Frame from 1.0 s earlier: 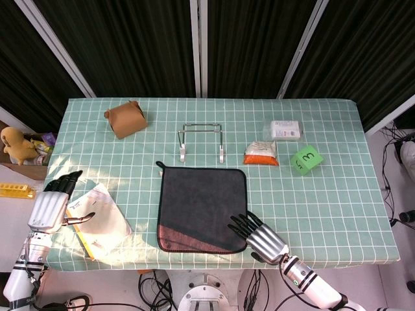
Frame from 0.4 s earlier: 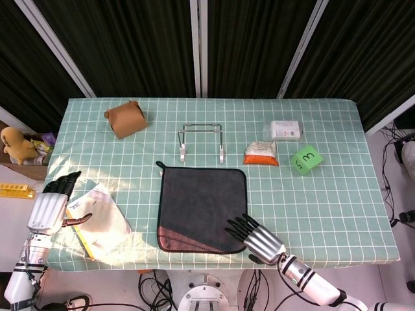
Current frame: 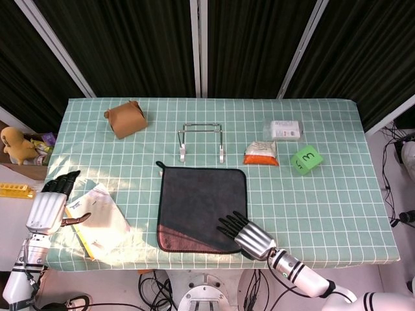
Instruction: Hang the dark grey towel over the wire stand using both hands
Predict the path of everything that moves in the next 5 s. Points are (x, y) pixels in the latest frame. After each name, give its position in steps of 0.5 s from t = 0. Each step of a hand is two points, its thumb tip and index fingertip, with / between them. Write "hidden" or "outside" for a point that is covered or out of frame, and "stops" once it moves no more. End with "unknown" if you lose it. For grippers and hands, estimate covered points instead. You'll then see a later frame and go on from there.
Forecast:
dark grey towel with blue reverse side: (202, 209) (202, 209) (202, 209) (202, 208) (201, 205) (192, 194) (191, 186) (192, 184) (193, 181) (198, 179) (203, 166)
left robot hand: (91, 213)/(80, 171) (88, 213)/(79, 170) (88, 213)/(79, 171) (92, 216)/(84, 173) (112, 222)/(107, 180) (149, 230)/(149, 190) (165, 225)/(159, 193) (164, 211)/(160, 193) (159, 201)/(158, 190) (157, 187)/(158, 179) (170, 162)/(170, 151)
right robot hand: (240, 249)/(217, 227) (233, 243)/(214, 226) (229, 239)/(220, 231) (226, 233)/(222, 226) (215, 210)/(211, 204) (190, 173)/(186, 166) (185, 155)/(181, 148) (189, 152)/(185, 145) (201, 151)/(198, 144) (222, 154)/(219, 146) (238, 145)/(236, 137)

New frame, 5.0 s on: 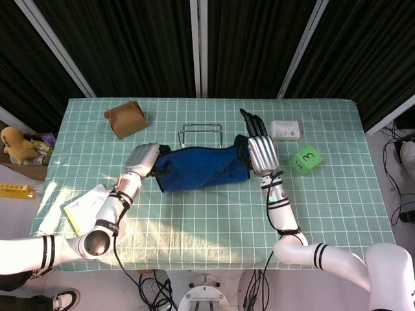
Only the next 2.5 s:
dark grey towel with blue reverse side: (203, 167) (203, 147) (200, 132) (196, 129) (198, 146) (198, 145)
left robot hand: (170, 164)/(170, 153) (173, 132)/(172, 120) (168, 111)/(165, 101) (166, 102)/(157, 91) (170, 112)/(150, 83) (159, 126)/(145, 93)
right robot hand: (238, 146)/(236, 138) (237, 125)/(236, 116) (234, 107)/(236, 97) (231, 97)/(235, 81) (232, 113)/(244, 75) (250, 133)/(259, 94)

